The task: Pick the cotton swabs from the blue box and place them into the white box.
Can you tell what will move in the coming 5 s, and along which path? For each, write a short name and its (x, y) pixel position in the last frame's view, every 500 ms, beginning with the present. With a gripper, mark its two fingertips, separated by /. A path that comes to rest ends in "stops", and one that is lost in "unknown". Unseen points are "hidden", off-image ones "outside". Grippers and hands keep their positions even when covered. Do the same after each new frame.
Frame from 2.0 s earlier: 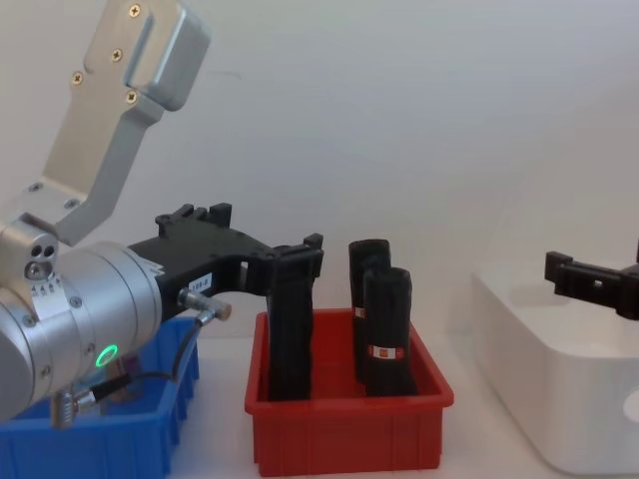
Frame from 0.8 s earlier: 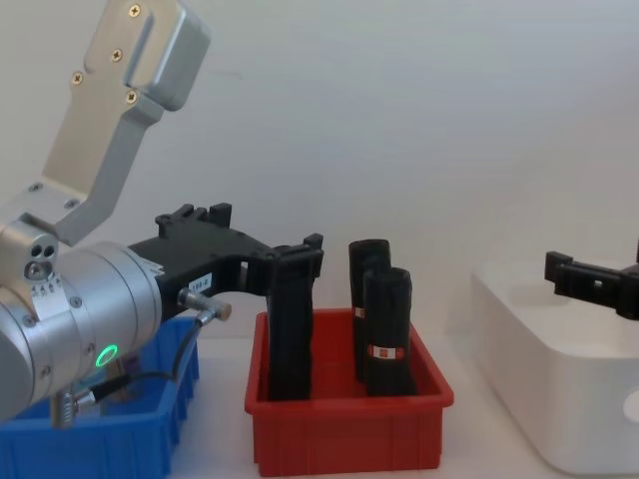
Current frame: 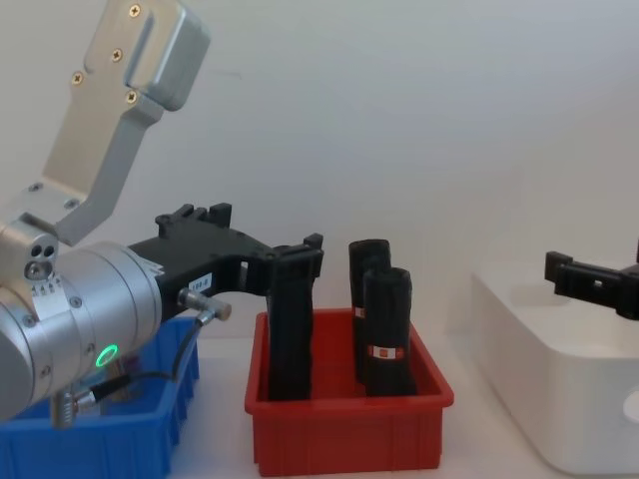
clear swab jar with light blue lid: (79, 405) (79, 405) (79, 405) (79, 405) (79, 405) (79, 405) (79, 405) (85, 387) (91, 370) (105, 342) (152, 279)
left gripper: (316, 245)/(224, 214) (308, 247)/(216, 217) (263, 256)/(174, 230) (204, 289)/(116, 270) (145, 322)/(58, 310) (129, 343)/(47, 336) (124, 362)/(48, 357) (123, 347)/(55, 342) (123, 332)/(62, 327) (132, 306)/(77, 300) (180, 242)/(127, 234)

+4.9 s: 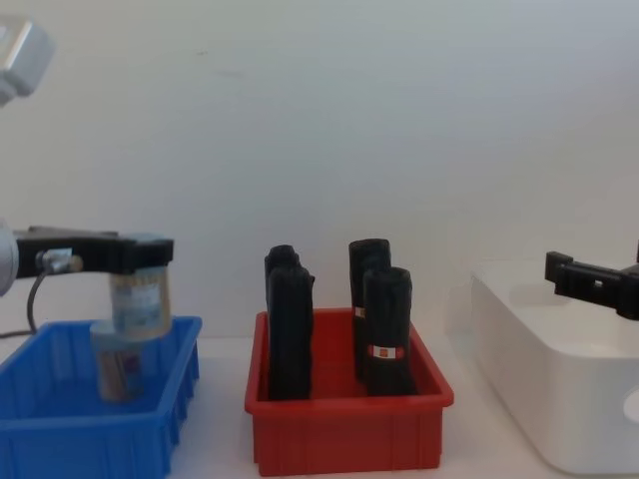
clear swab jar with light blue lid: (140, 287) (200, 252) (262, 243) (306, 236) (317, 234) (321, 234) (323, 234) (323, 234) (319, 233) (308, 231) (320, 225)
left gripper: (168, 250)/(114, 242) (228, 212)/(181, 206) (289, 196)/(246, 191) (333, 184)/(293, 181) (345, 181)/(305, 179) (348, 180)/(308, 179) (349, 180)/(310, 179) (349, 180)/(310, 179) (350, 180)/(307, 178) (355, 180)/(294, 175) (359, 181)/(282, 171)
right gripper: (552, 265)/(637, 250) (552, 265)/(637, 250) (552, 265)/(637, 250) (530, 273)/(619, 254) (457, 292)/(547, 263) (378, 300)/(463, 261) (331, 287)/(412, 246) (301, 274)/(378, 238) (282, 268)/(345, 243) (272, 263)/(318, 248) (284, 258)/(330, 243)

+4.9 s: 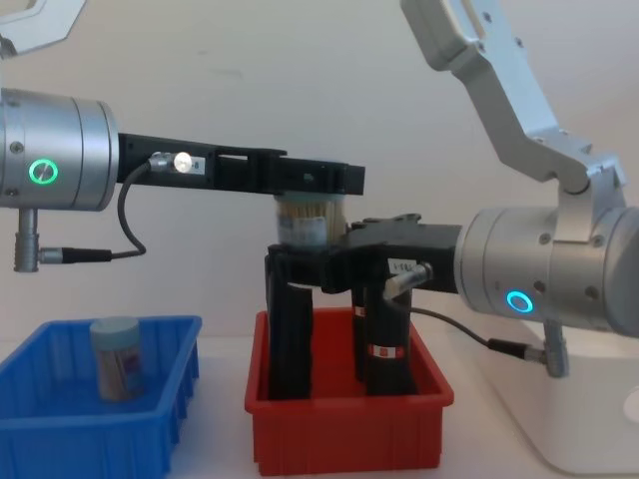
clear swab jar with light blue lid: (312, 227) (356, 219) (461, 203) (600, 223) (636, 271) (635, 346) (635, 406) stops
left gripper: (359, 181)/(282, 171) (359, 181)/(282, 171) (359, 181)/(282, 171) (359, 181)/(282, 171) (359, 181)/(282, 171) (359, 181)/(282, 171) (359, 181)/(282, 171) (359, 181)/(282, 171) (356, 188)/(278, 176) (342, 208)/(260, 190) (329, 229)/(242, 203)
right gripper: (275, 259)/(321, 244) (321, 253)/(366, 239) (425, 236)/(473, 223) (560, 250)/(612, 238) (620, 295)/(637, 282) (616, 295)/(637, 281) (615, 290)/(637, 274) (625, 265)/(637, 250) (623, 260)/(637, 245) (597, 262)/(637, 247) (572, 264)/(637, 249)

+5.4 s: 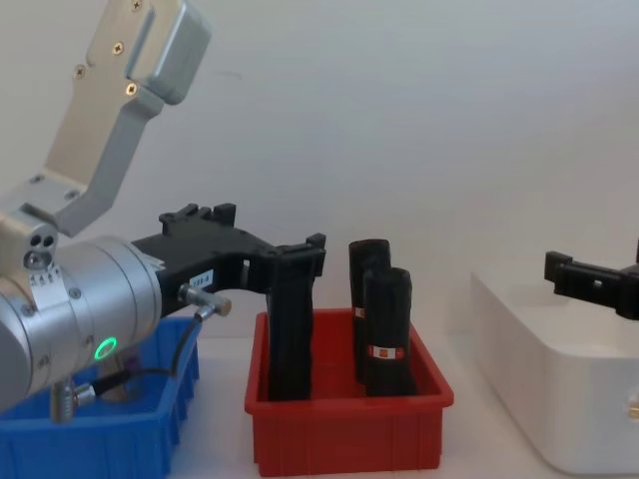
black bag roll with red label: (387, 340) (387, 340) (387, 340) (387, 340) (387, 340) (387, 340) (387, 340) (387, 340) (382, 340) (376, 339) (405, 288)
right gripper: (551, 265)/(637, 250) (552, 265)/(637, 250) (552, 265)/(637, 250) (544, 274)/(632, 257) (509, 296)/(593, 278) (457, 302)/(530, 283) (411, 307)/(477, 284) (371, 312)/(436, 288) (361, 314)/(412, 294) (351, 316)/(387, 300) (383, 262)/(419, 248)

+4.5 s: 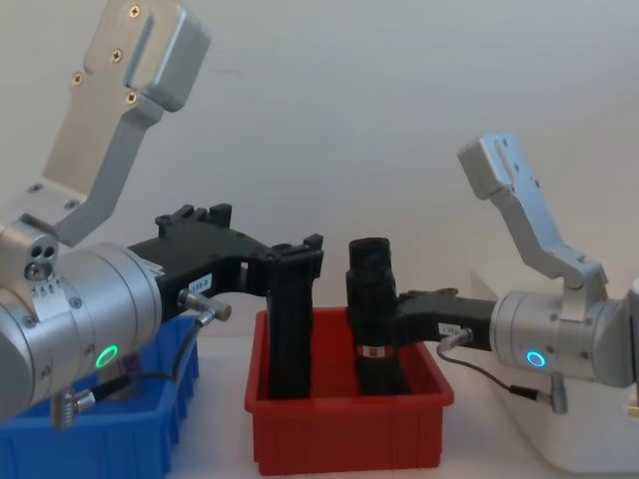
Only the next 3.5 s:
black bag roll with red label: (376, 339) (405, 288) (433, 237) (516, 187) (542, 226) (554, 288) (566, 349) (581, 351)
right gripper: (351, 316)/(387, 300) (383, 262)/(419, 248) (414, 208)/(450, 196) (499, 158)/(539, 147) (528, 159)/(578, 146) (542, 171)/(603, 159) (556, 184)/(629, 171) (554, 182)/(635, 168)

